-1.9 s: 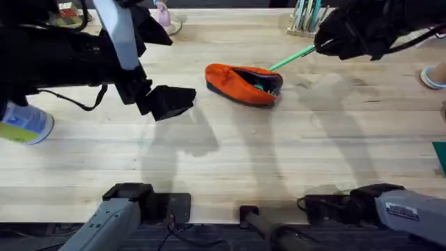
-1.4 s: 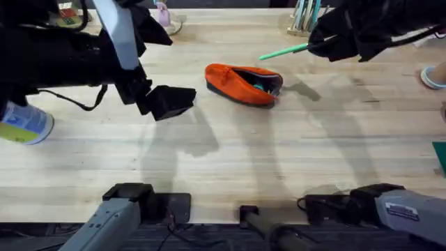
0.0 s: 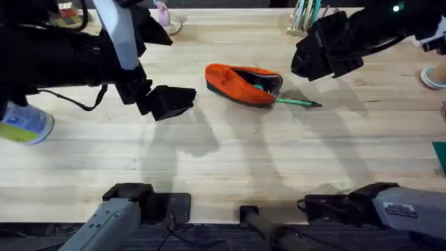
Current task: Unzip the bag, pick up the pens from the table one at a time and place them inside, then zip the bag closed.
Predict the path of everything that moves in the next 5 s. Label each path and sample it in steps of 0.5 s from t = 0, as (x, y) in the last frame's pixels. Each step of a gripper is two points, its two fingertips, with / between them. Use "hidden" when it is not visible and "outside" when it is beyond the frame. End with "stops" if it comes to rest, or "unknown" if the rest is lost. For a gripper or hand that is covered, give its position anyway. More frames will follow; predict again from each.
robot's right gripper: (296, 68)/(296, 69) (303, 67)/(303, 67) (300, 50)/(323, 81) (306, 54)/(339, 75) (305, 66)/(343, 52) (320, 78)/(331, 39) (314, 86)/(313, 47) (300, 101)/(295, 70) (297, 104)/(296, 77) (296, 106)/(296, 81) (295, 110)/(294, 87)

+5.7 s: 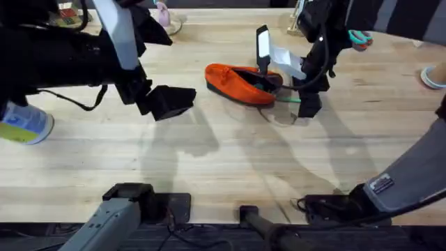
green pen with black tip: (297, 100) (297, 105) (297, 106) (304, 99) (308, 92) (296, 89) (283, 87) (271, 85) (262, 86) (252, 88) (249, 89)
robot's right gripper: (298, 115)/(294, 92) (296, 107)/(296, 107) (296, 107)/(296, 107) (300, 106)/(300, 106) (310, 90)/(310, 90) (302, 87)/(302, 87) (287, 84)/(287, 84) (270, 87)/(270, 87) (254, 84)/(254, 83) (247, 88)/(247, 88) (247, 100)/(250, 72)

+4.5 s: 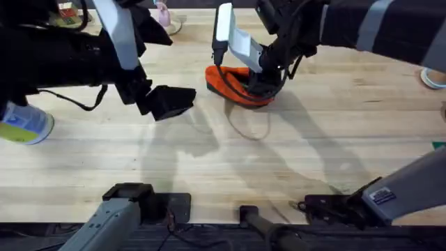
robot's left gripper: (173, 45)/(194, 87) (173, 45)/(194, 87) (173, 45)/(194, 87) (173, 45)/(194, 87) (173, 44)/(194, 87) (174, 50)/(192, 90) (159, 46)/(174, 84) (170, 61)/(177, 93) (176, 67)/(182, 94) stops
robot's right gripper: (247, 88)/(247, 88) (247, 100)/(250, 72) (246, 100)/(250, 71) (245, 74)/(258, 41) (239, 68)/(268, 53) (238, 68)/(269, 58) (239, 71)/(270, 62) (239, 71)/(270, 62) (235, 71)/(267, 69) (206, 70)/(239, 75) (205, 62)/(239, 82)

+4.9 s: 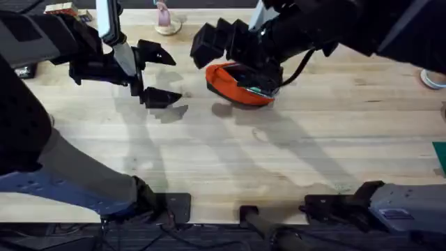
robot's right gripper: (203, 65)/(239, 81) (199, 52)/(234, 75) (197, 68)/(231, 81) (190, 69)/(222, 82) (194, 65)/(223, 75) (205, 65)/(221, 71) (216, 70)/(216, 70) (216, 70)/(216, 70) (215, 51)/(215, 51) stops

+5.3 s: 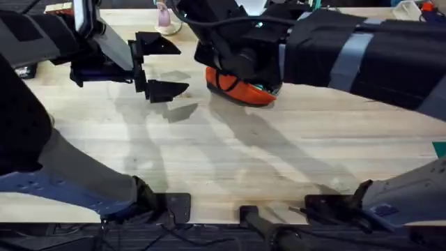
robot's left gripper: (180, 53)/(187, 82) (190, 48)/(196, 78) (212, 56)/(216, 82) (220, 59)/(224, 83) (221, 71)/(221, 72) stops
robot's right gripper: (214, 52)/(215, 52) (214, 52)/(215, 52) (214, 52)/(215, 52) (214, 52)/(215, 52) (215, 52)/(215, 52) (221, 55)/(221, 55) (260, 59)/(260, 59) (298, 65)/(298, 65) (318, 64)/(318, 64) (321, 60)/(321, 60) (306, 37)/(343, 51)

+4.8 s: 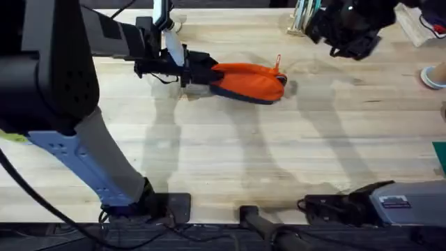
robot's left gripper: (223, 72)/(223, 72) (223, 72)/(223, 72) (221, 58)/(225, 81) (221, 53)/(225, 74) (233, 26)/(237, 51) (257, 54)/(256, 81) (254, 57)/(252, 84) (252, 61)/(251, 87) (251, 66)/(251, 85) (251, 76)/(251, 76) (251, 76)/(251, 76)
robot's right gripper: (321, 42)/(338, 50) (294, 39)/(331, 49) (290, 40)/(327, 50) (290, 40)/(327, 50) (290, 40)/(327, 50) (290, 40)/(327, 50) (290, 40)/(327, 50) (290, 40)/(327, 50) (290, 40)/(327, 50) (290, 40)/(327, 50) (295, 42)/(327, 64)

